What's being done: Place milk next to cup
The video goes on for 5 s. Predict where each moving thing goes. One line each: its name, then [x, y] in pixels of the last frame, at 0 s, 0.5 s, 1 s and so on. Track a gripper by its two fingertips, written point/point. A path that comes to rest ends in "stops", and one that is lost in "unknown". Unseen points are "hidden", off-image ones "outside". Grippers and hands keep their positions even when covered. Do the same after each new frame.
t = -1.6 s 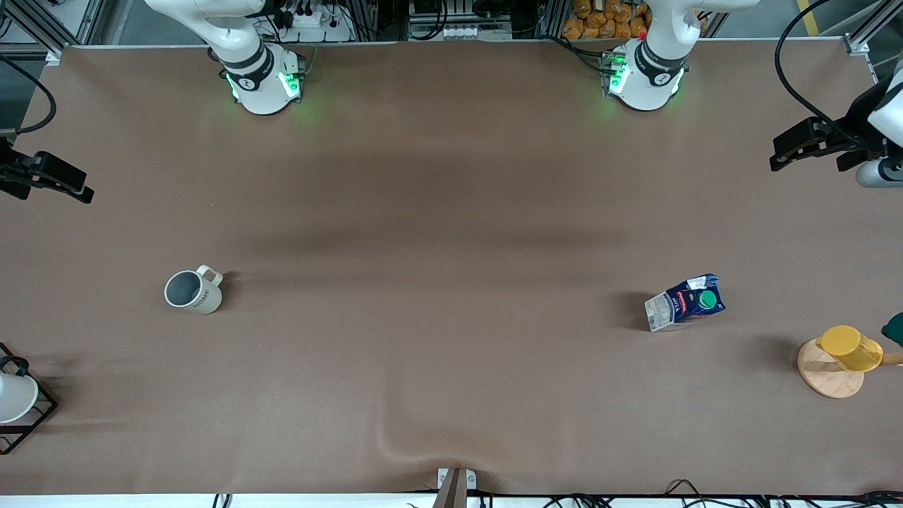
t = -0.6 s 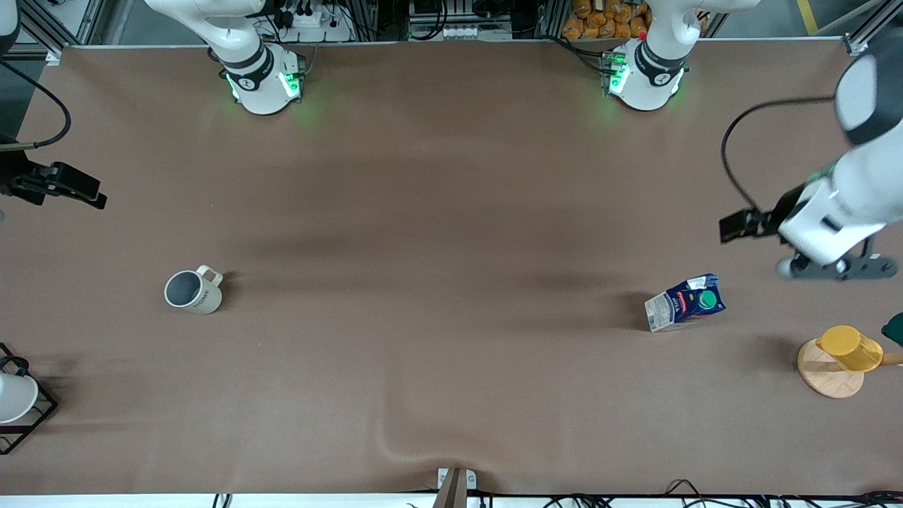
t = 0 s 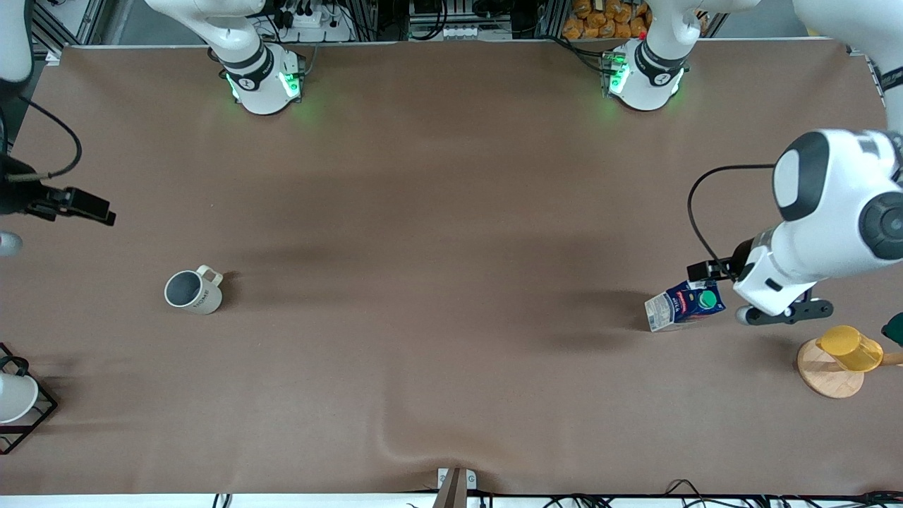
white mug: [193, 291] [194, 291] [194, 291] [196, 291] [198, 293] [200, 295] [252, 289] [311, 283] [364, 278] [397, 278] [430, 278]
blue and white milk carton: [684, 303] [684, 303] [684, 303] [684, 302] [684, 300] [684, 298] [676, 291] [666, 282] [654, 275] [637, 268] [621, 262]
robot's left gripper: [695, 277]/[742, 271] [692, 293]/[737, 286] [691, 299]/[735, 292] [688, 300]/[729, 293] [693, 298]/[712, 294] [694, 293]/[711, 291] [681, 274]/[699, 273] [672, 269]/[690, 269] [669, 268]/[687, 267] [665, 263]/[684, 263] [643, 252]/[661, 253]
robot's right gripper: [57, 215]/[111, 220] [89, 259]/[136, 261] [105, 289]/[147, 286] [138, 296]/[175, 292] [156, 294]/[177, 292] [171, 296]/[172, 296] [184, 289]/[185, 289] [246, 278]/[247, 278] [366, 268]/[367, 269] [415, 267]/[416, 268] [428, 268]/[429, 268]

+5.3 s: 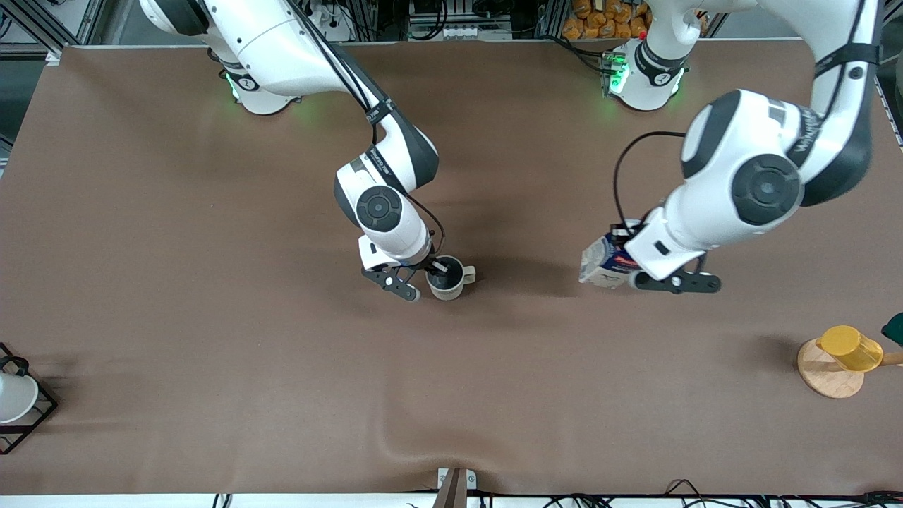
blue and white milk carton: [611, 258] [567, 238] hidden [454, 210] [452, 217] [450, 225] stops
robot's left gripper: [620, 244]/[638, 245] [568, 221]/[587, 221] [518, 199]/[535, 197] [461, 189]/[477, 187] [450, 207]/[466, 205] [448, 213]/[464, 211] [445, 217]/[461, 216] [433, 219]/[469, 215] [454, 207]/[504, 202] [630, 233]/[684, 223] [723, 207]/[782, 199]
robot's right gripper: [424, 266]/[432, 270] [398, 258]/[430, 276] [285, 266]/[326, 280] [184, 278]/[225, 281] [123, 268]/[167, 266] [111, 239]/[158, 237] [94, 221]/[142, 219] [70, 216]/[120, 215] [56, 212]/[110, 210] [61, 208]/[114, 206] [68, 208]/[120, 205]

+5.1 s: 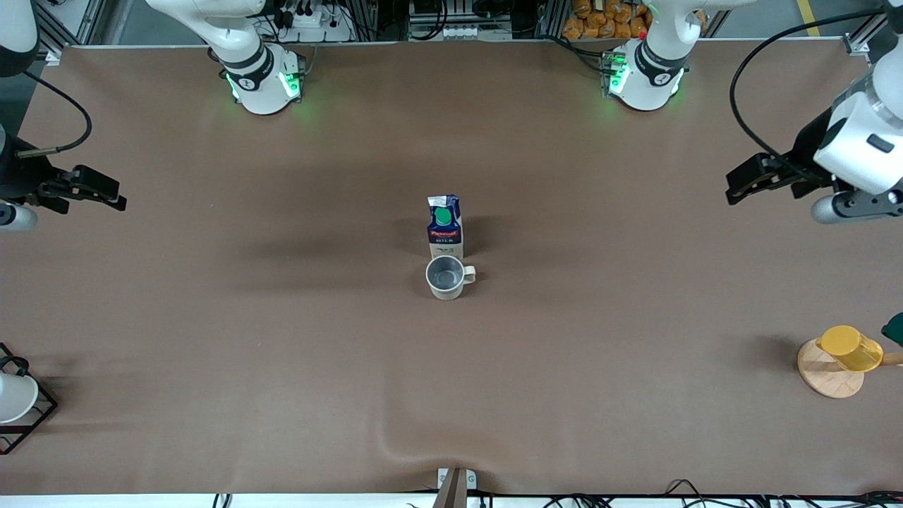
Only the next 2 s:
robot's left gripper: [732, 200]/[791, 193] [778, 174]/[841, 169] [789, 168]/[852, 163] [783, 165]/[846, 160] [781, 164]/[843, 159]

